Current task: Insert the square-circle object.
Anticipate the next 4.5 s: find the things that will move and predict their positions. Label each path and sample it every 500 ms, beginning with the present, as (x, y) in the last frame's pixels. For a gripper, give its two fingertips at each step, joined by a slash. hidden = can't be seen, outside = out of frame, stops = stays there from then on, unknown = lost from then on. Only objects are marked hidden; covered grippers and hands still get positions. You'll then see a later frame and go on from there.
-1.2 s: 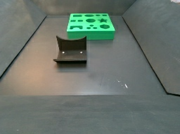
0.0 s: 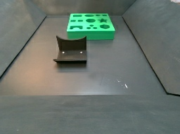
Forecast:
red square-circle peg: hidden hidden (101, 1) (101, 3) (102, 4) (102, 6) (102, 6) (102, 6) (102, 10) (102, 13)
robot gripper: outside outside outside (100, 1)/(100, 0) (100, 3)/(100, 1) (100, 4)/(100, 2) (100, 4)/(100, 3) (100, 4)/(100, 3) (100, 8)/(100, 6) (101, 12)/(101, 10)

